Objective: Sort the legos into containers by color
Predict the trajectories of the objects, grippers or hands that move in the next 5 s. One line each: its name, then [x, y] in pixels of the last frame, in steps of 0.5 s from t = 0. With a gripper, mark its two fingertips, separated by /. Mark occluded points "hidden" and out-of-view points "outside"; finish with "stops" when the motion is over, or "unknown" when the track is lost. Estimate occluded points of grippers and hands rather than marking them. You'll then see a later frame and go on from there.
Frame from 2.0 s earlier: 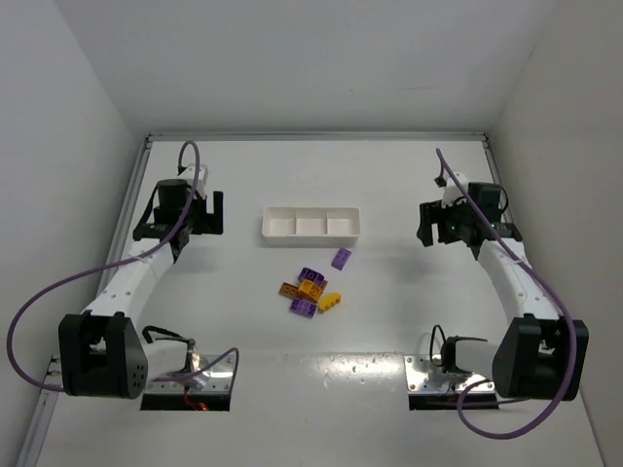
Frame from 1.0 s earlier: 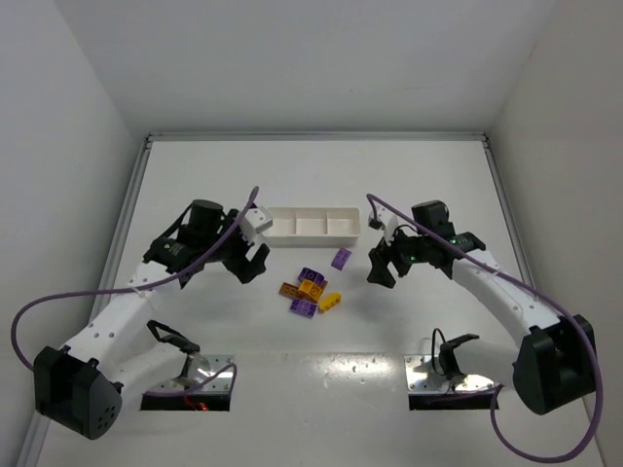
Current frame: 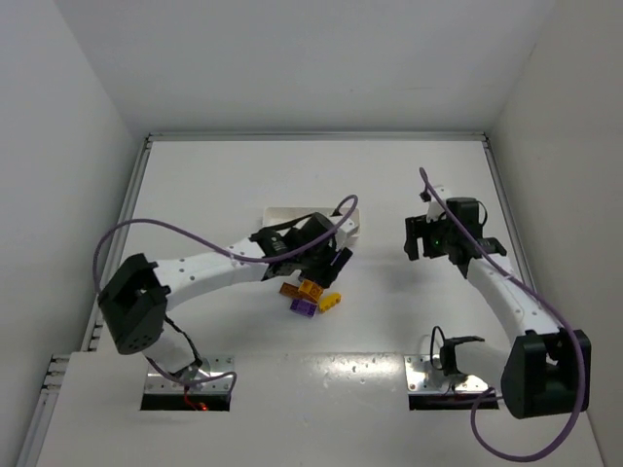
flat light purple lego: [341, 258] hidden hidden hidden hidden hidden [358, 271] [330, 235] hidden hidden hidden
robot's left gripper: [318, 261]/[335, 277] [328, 257]/[347, 270] [333, 260]/[351, 271] [337, 258]/[356, 269] [332, 251]/[353, 262] [340, 252]/[358, 266] [350, 261]/[358, 270] [328, 229]/[337, 237] [261, 221]/[271, 224] [261, 226]/[281, 232] [270, 226]/[288, 239]
robot's right gripper: [406, 247]/[432, 241] [416, 243]/[443, 241] [417, 243]/[444, 242] [418, 243]/[444, 243] [417, 245]/[442, 245] [417, 245]/[442, 245] [416, 245]/[441, 245] [415, 245]/[439, 244] [412, 241]/[437, 241] stops

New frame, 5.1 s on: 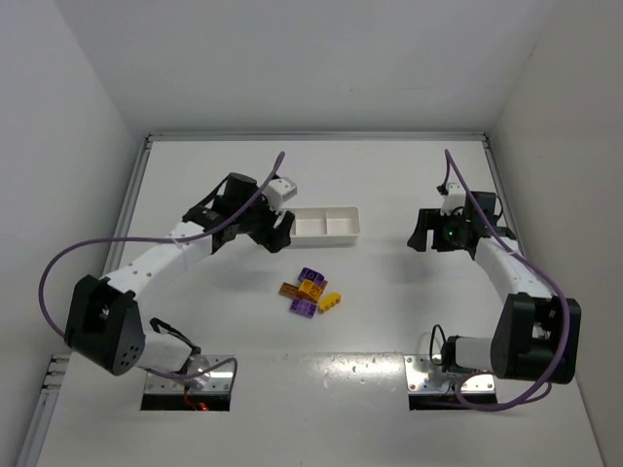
dark purple lego: [311, 277] [311, 277] hidden hidden hidden hidden [276, 225] stops
robot's left gripper: [274, 227]/[291, 243] [308, 273]/[310, 289] [317, 269]/[319, 285] [320, 271]/[321, 282] [320, 270]/[322, 280] [315, 238]/[320, 248] [282, 215]/[290, 221] [276, 212]/[289, 221] [222, 149]/[249, 153] [183, 171]/[209, 168] [180, 172]/[206, 170]
robot's right gripper: [409, 242]/[433, 241] [406, 244]/[429, 242] [406, 244]/[429, 242] [406, 244]/[429, 242] [406, 244]/[429, 242] [405, 244]/[428, 242] [405, 244]/[428, 242] [386, 252]/[408, 241] [325, 288]/[333, 262] [310, 319]/[313, 293] [304, 323]/[310, 297]

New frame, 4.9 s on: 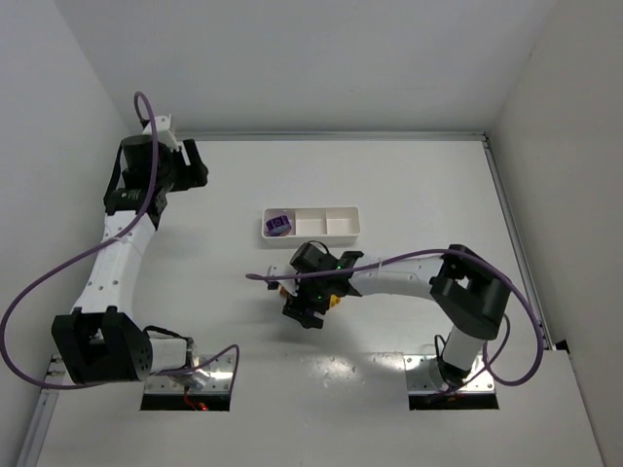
purple lego with blue print: [303, 307] [293, 281] [281, 251] [273, 227] [276, 227] [276, 228] [275, 226] [276, 222] [276, 219] [276, 218] hidden
robot's left gripper: [180, 172]/[206, 169] [182, 178]/[208, 175] [183, 180]/[209, 177] [180, 177]/[204, 173] [180, 176]/[204, 171] [180, 177]/[204, 171] [180, 176]/[203, 170] [179, 176]/[202, 170] [184, 178]/[206, 173] [236, 203]/[253, 213] [304, 261]/[310, 284]
robot's right gripper: [305, 324]/[310, 299] [304, 313]/[306, 304] [288, 286]/[291, 277] [273, 232]/[278, 224] [283, 234]/[287, 226] [283, 236]/[287, 229] [280, 234]/[284, 227] [278, 229]/[284, 220] [279, 240]/[290, 224] [337, 210]/[353, 194] [417, 249]/[438, 243]

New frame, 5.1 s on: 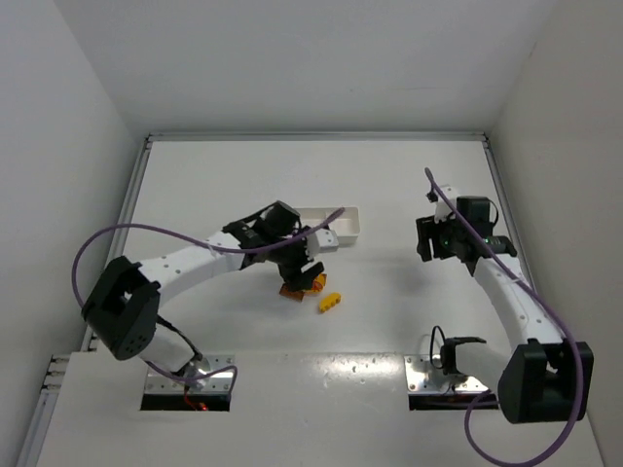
yellow lego with orange print: [311, 282] [311, 282] hidden hidden [332, 211] [317, 215] [312, 222] stops
flat brown lego: [313, 278] hidden hidden hidden [313, 266] [313, 266] [313, 266] [313, 266] [313, 266] hidden [313, 266]
robot's left gripper: [306, 264]/[312, 287] [316, 272]/[319, 294] [315, 266]/[317, 277] [319, 253]/[322, 264] [328, 201]/[334, 211] [315, 206]/[321, 215] [306, 210]/[314, 222] [303, 188]/[317, 202] [215, 149]/[238, 153] [217, 180]/[237, 184] [220, 184]/[239, 188]
robot's right gripper: [418, 249]/[440, 242] [426, 249]/[448, 246] [427, 249]/[449, 246] [426, 248]/[447, 246] [424, 245]/[445, 243] [424, 244]/[445, 242] [423, 245]/[443, 242] [402, 259]/[419, 249] [346, 299]/[347, 277] [339, 311]/[334, 288] [332, 306]/[330, 299]

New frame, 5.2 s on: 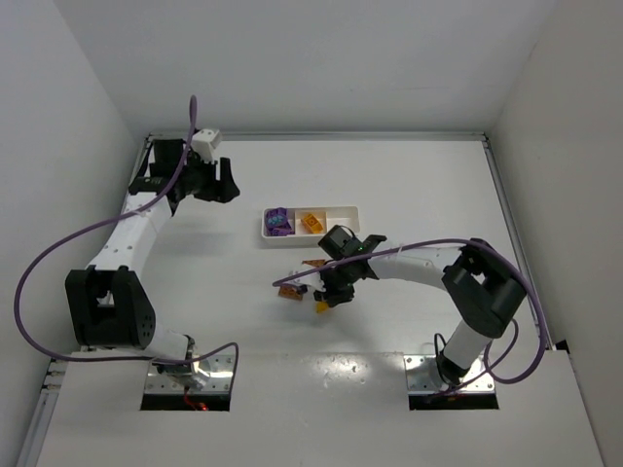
curved yellow lego: [325, 304] [314, 243] [311, 223] [311, 222] [315, 227] stops
flat brown lego: [291, 292] [291, 292] [291, 292] [291, 292] [291, 292] [291, 292] [291, 292] hidden hidden hidden [347, 214]
robot's left gripper: [220, 187]/[239, 191] [221, 188]/[240, 192] [222, 188]/[240, 192] [223, 190]/[241, 194] [224, 191]/[243, 196] [268, 228]/[276, 247] [290, 274]/[290, 296] [297, 283]/[295, 305] [303, 287]/[302, 297] [369, 219]/[370, 230] [359, 209]/[363, 217]
robot's right gripper: [330, 303]/[329, 296] [316, 230]/[317, 223] [316, 227]/[318, 221] [314, 226]/[317, 216] [314, 228]/[321, 210] [362, 197]/[377, 182] [423, 207]/[444, 200] [430, 209]/[451, 204] [435, 211]/[455, 207] [433, 214]/[452, 213] [433, 214]/[452, 213]

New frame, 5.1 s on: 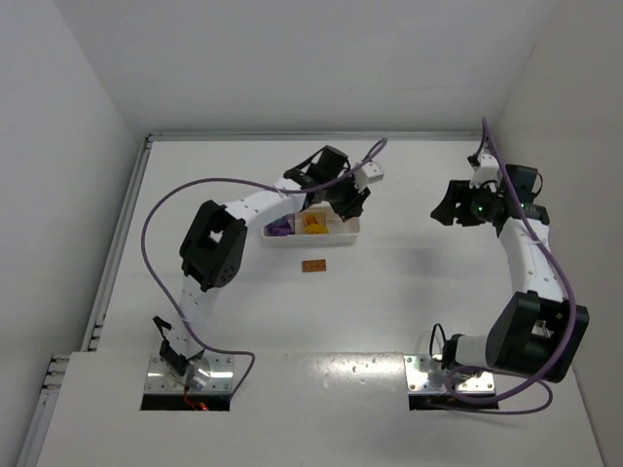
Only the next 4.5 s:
flat brown lego: [347, 214] hidden [342, 226] [342, 226] hidden hidden hidden hidden hidden [342, 226]
flat brown lego: [313, 266] [313, 266] [313, 266] [313, 266] [313, 266] [313, 266] [313, 269] [317, 262] [336, 225] [351, 213]
robot's left gripper: [357, 207]/[361, 214] [352, 201]/[357, 209] [347, 192]/[359, 207] [243, 118]/[268, 130] [220, 151]/[245, 160] [221, 152]/[246, 161] stops
robot's right gripper: [433, 214]/[452, 213] [433, 214]/[452, 213] [420, 220]/[437, 216] [340, 280]/[342, 262] [321, 272]/[323, 255] [318, 275]/[319, 258] [315, 275]/[316, 258] [317, 282]/[317, 274] [340, 222]/[344, 215] [350, 218]/[355, 213]

